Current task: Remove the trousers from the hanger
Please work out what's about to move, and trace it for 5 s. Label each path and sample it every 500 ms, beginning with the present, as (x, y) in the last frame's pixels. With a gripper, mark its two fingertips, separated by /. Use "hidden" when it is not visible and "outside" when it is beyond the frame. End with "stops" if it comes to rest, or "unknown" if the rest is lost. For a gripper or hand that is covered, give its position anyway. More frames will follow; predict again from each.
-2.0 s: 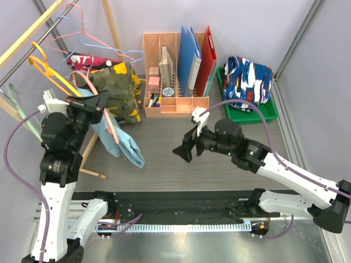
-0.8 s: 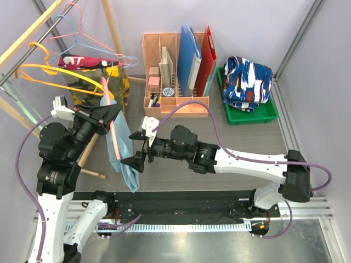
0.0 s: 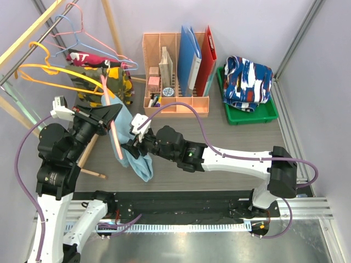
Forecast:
light blue trousers: (126, 140) (130, 134) (129, 131) (127, 127) (126, 123) (128, 125) (133, 112) (187, 96) (282, 112) (234, 134) (226, 150)
pink plastic hanger: (111, 117) (114, 117) (111, 117) (108, 118) (105, 118) (103, 117) (102, 110) (100, 128) (115, 125) (127, 139) (132, 150)
green and yellow camouflage trousers: (100, 88) (99, 88) (98, 89) (98, 89) (98, 90) (98, 90) (96, 91) (95, 93) (97, 92) (101, 90) (97, 92)
robot's left gripper: (120, 105)/(120, 104) (122, 106)/(122, 105) (122, 104)/(122, 104) (123, 105)/(123, 105) (112, 118)/(112, 118) (111, 119)/(111, 118) (107, 117)/(107, 116) (108, 123)/(108, 123) (132, 122)/(132, 122) (139, 143)/(139, 143) (142, 160)/(142, 160)
robot's right gripper: (123, 144)/(130, 132) (132, 136)/(141, 122) (125, 132)/(133, 120) (123, 120)/(124, 118) (122, 111)/(124, 109) (120, 99)/(122, 98) (134, 71)/(136, 69) (225, 39)/(227, 37) (301, 66)/(303, 65) (254, 103)/(257, 103) (233, 126)/(236, 125)

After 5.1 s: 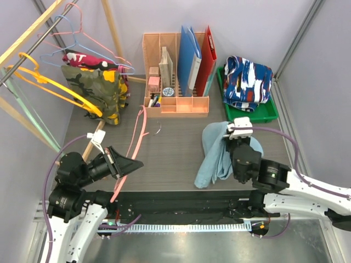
light blue trousers: (225, 152) (237, 133) (259, 111) (258, 92) (252, 84) stops
pink plastic hanger: (133, 152) (137, 158) (139, 160) (141, 158) (142, 155) (140, 150) (131, 143) (119, 137) (113, 135) (110, 133) (111, 130)
robot's left gripper: (142, 162)/(142, 162) (146, 172)/(146, 172) (145, 176)/(145, 176) (147, 172)/(148, 173) (152, 165)/(152, 165) (150, 160)/(150, 160) (143, 144)/(143, 144) (131, 131)/(132, 131) (122, 128)/(122, 128) (122, 127)/(122, 127) (120, 128)/(119, 125)
robot's right gripper: (231, 126)/(234, 126) (252, 110)/(254, 110) (284, 81)/(286, 82) (266, 56)/(268, 57) (243, 59)/(245, 60) (245, 56)/(260, 61) (206, 109)/(226, 108) (159, 188)/(173, 172) (118, 182)/(133, 167) (112, 172)/(121, 164) (120, 163)/(121, 161)

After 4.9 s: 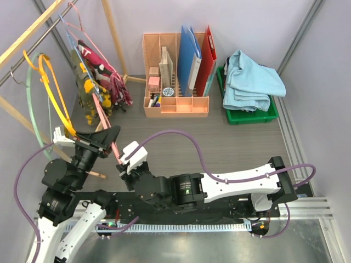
pink plastic hanger: (108, 130) (138, 126) (162, 138) (141, 123) (118, 103) (92, 79) (80, 70) (75, 67) (70, 63) (66, 78) (56, 99)
green and yellow camouflage trousers: (90, 88) (95, 92) (98, 93) stops
robot's left gripper: (119, 127)/(119, 125) (124, 139)/(122, 134) (129, 160)/(129, 161) (113, 174)/(116, 175) (111, 177)/(115, 178) (111, 178)/(115, 179) (111, 177)/(116, 178) (112, 177)/(116, 178) (112, 177)/(116, 178) (111, 176)/(115, 179) (104, 175)/(100, 183)
robot's right gripper: (119, 163)/(121, 162) (155, 159)/(157, 158) (190, 167)/(191, 166) (173, 147)/(174, 145) (143, 124)/(144, 122) (116, 96)/(117, 94) (112, 94)/(113, 93) (107, 88)/(108, 87) (105, 91)/(105, 89) (102, 101)/(103, 100) (92, 123)/(92, 120)

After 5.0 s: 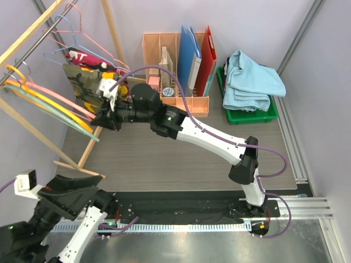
pink plastic hanger: (56, 100) (54, 108) (49, 106) (46, 108) (43, 106) (45, 105) (50, 106) stops
green and yellow camouflage trousers: (98, 93) (98, 93) (98, 93) (98, 93) (98, 93) (98, 93) (99, 92) (101, 92) (101, 92) (91, 83) (103, 90)
blue wire hanger: (88, 54) (88, 54) (88, 54) (88, 54) (88, 54) (88, 54) (88, 54) (89, 53) (87, 51) (81, 47) (85, 52)
robot's left gripper: (101, 175)/(97, 183) (81, 152)/(74, 162) (90, 95)/(91, 93) (104, 59)/(112, 48) (101, 59)/(109, 48) (92, 58)/(94, 52) (94, 51)/(94, 51) (94, 52)/(94, 52) (85, 37)/(85, 37) (91, 48)/(105, 42) (74, 56)/(85, 44)
robot's right gripper: (91, 124)/(91, 122) (86, 141)/(91, 129) (125, 137)/(141, 122) (175, 138)/(193, 127) (184, 137)/(203, 128) (188, 136)/(207, 126) (186, 137)/(206, 127) (179, 140)/(198, 128) (176, 139)/(195, 127) (166, 143)/(185, 131) (150, 132)/(167, 120)

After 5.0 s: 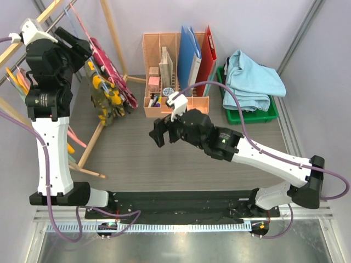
pink plastic hanger: (52, 107) (41, 106) (37, 106) (38, 109) (41, 109) (44, 108) (45, 108) (47, 106) (45, 106) (43, 108) (46, 109)
green and yellow camouflage trousers: (103, 90) (99, 89) (99, 88) (99, 87) (99, 85) (99, 83) (102, 82) (104, 82) (103, 82) (101, 87) (102, 93)
blue wire hanger: (86, 52) (84, 50) (85, 49) (85, 48) (85, 48) (86, 47) (89, 45) (91, 43) (89, 41) (85, 45) (84, 51)
robot's left gripper: (74, 54)/(86, 42) (89, 64)/(93, 55) (90, 55)/(92, 50) (95, 51)/(95, 51) (93, 53)/(93, 53) (86, 46)/(86, 46) (89, 46)/(89, 46) (92, 47)/(92, 47) (90, 46)/(90, 46) (87, 53)/(87, 53) (86, 58)/(87, 58)
robot's right gripper: (151, 134)/(168, 122) (151, 129)/(168, 117) (154, 130)/(171, 118) (155, 132)/(171, 120) (153, 133)/(169, 122) (153, 133)/(169, 122) (151, 135)/(167, 124) (151, 134)/(166, 123) (152, 131)/(167, 119) (144, 125)/(159, 114) (120, 105)/(133, 91)

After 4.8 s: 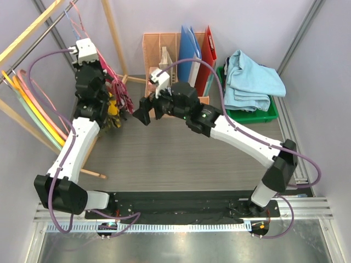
pink plastic hanger: (44, 108) (48, 109) (49, 109) (47, 108) (39, 106) (35, 107) (29, 109) (29, 113) stops
green and yellow camouflage trousers: (103, 93) (101, 92) (101, 90) (99, 93) (99, 92) (98, 92) (90, 97) (87, 97) (80, 94) (78, 92) (99, 100)
blue wire hanger: (84, 50) (84, 51) (84, 51) (81, 53) (80, 52) (79, 52) (67, 54) (64, 56) (57, 52) (57, 51) (78, 57)
robot's left gripper: (86, 57)/(86, 57) (84, 59)/(99, 56) (88, 67)/(100, 59) (84, 66)/(91, 57) (86, 63)/(90, 57) (89, 63)/(92, 59) (85, 59)/(86, 57) (83, 59)/(83, 59) (85, 58)/(85, 58) (88, 60)/(88, 60) (104, 63)/(104, 63)
robot's right gripper: (134, 114)/(149, 101) (112, 103)/(122, 88) (114, 86)/(122, 74) (108, 88)/(114, 77) (102, 86)/(107, 76) (99, 90)/(103, 84) (103, 84)/(103, 84) (101, 86)/(101, 86) (99, 88)/(99, 87) (99, 90)/(100, 90) (114, 96)/(114, 96)

